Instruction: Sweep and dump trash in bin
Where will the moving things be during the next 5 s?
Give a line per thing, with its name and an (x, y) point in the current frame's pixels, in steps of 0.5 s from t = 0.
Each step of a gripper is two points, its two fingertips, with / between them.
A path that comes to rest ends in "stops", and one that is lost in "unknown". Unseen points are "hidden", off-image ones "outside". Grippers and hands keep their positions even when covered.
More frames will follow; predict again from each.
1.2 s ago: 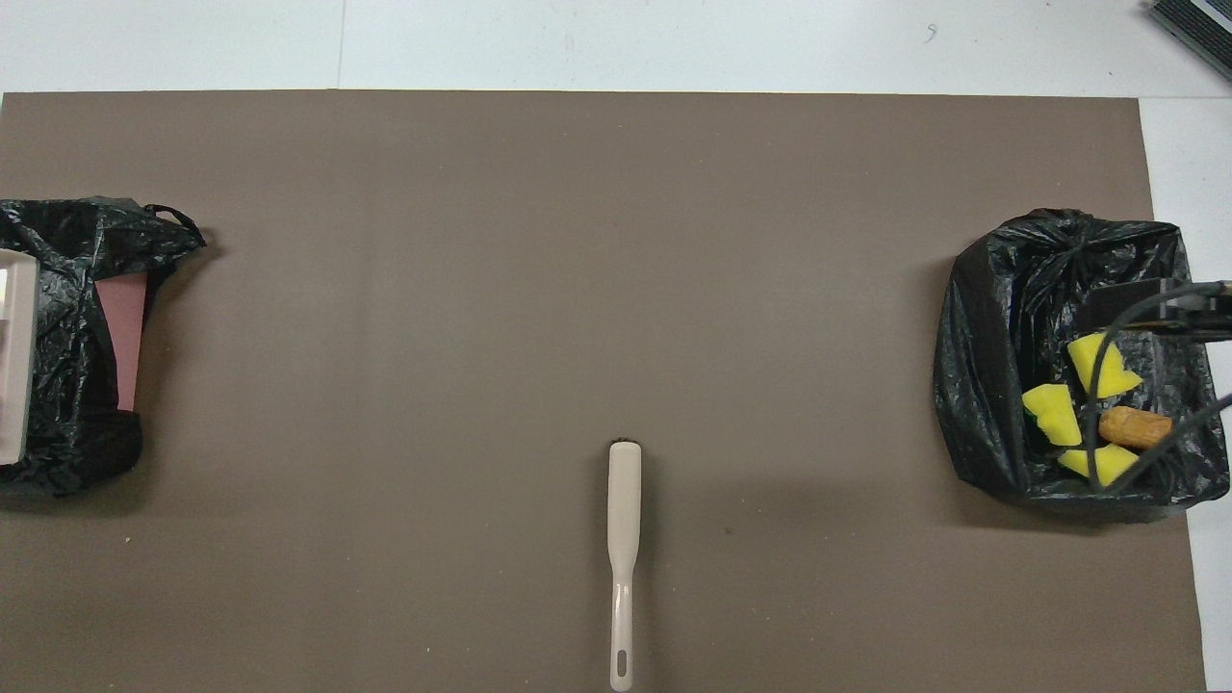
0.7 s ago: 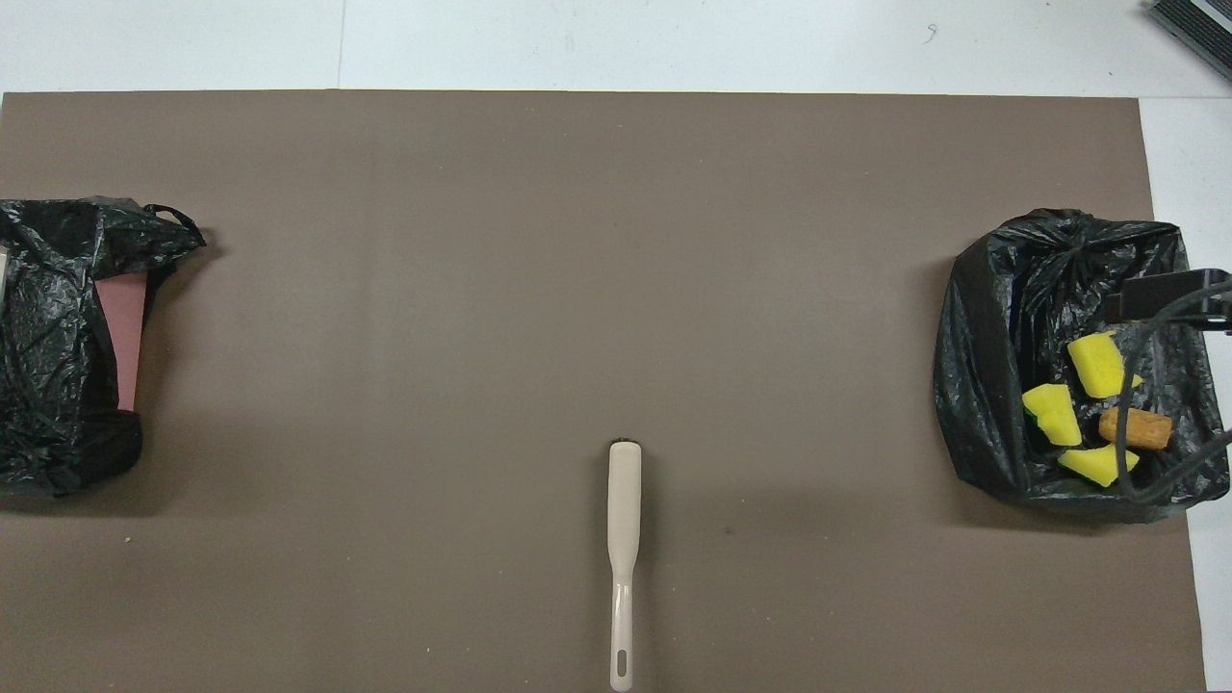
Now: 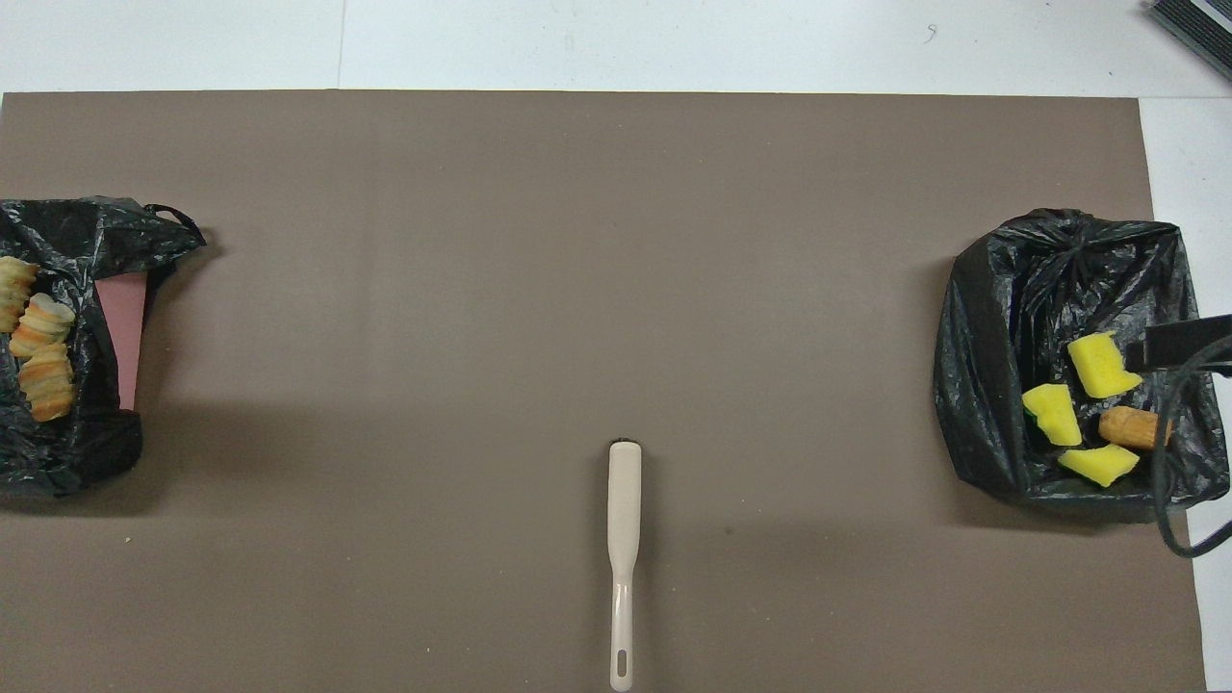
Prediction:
beige dustpan: hidden hidden (4, 285) (82, 264) (236, 260) (406, 265) (510, 267) (564, 265) (585, 274) stops
robot's left gripper: outside outside outside outside (169, 353)/(140, 339) (391, 368)/(362, 363) (514, 353)/(488, 351) (571, 347)/(546, 346) (599, 347)/(569, 348) (571, 293)/(496, 306) (417, 247)/(335, 260)

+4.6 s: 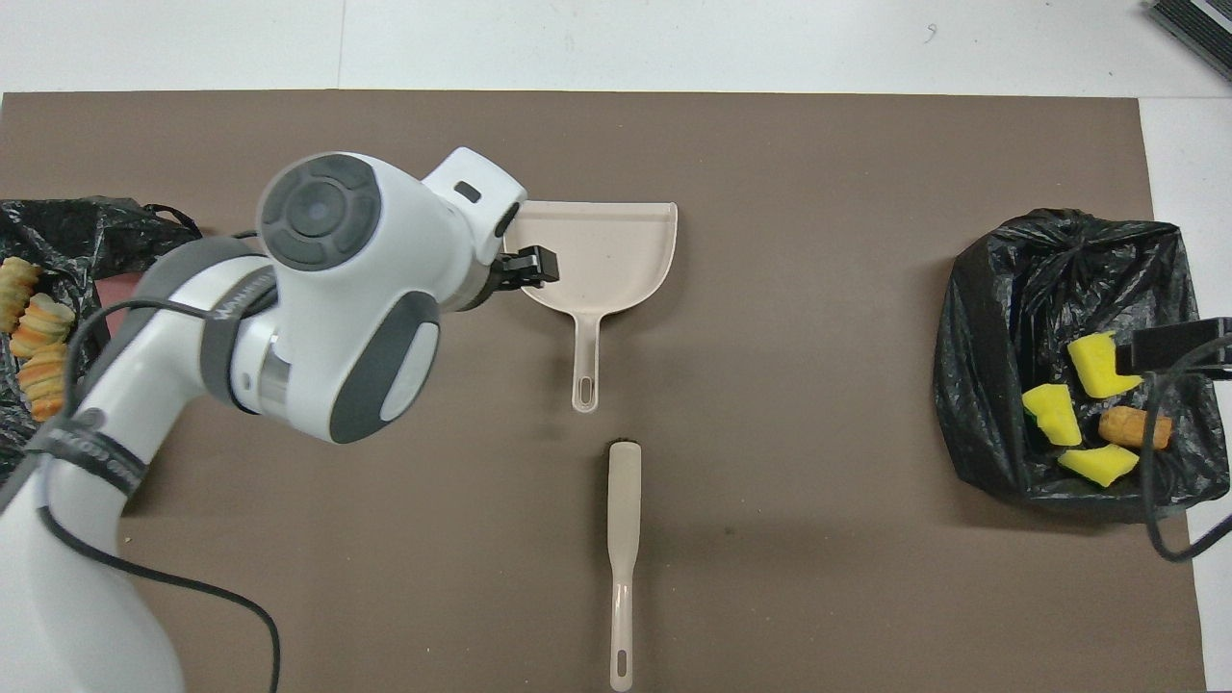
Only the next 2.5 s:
robot's left gripper: (529, 274)/(452, 288) (377, 245)/(293, 255) (238, 259)/(147, 258) (166, 297)/(63, 290) (142, 324)/(32, 318) (135, 338)/(23, 332)

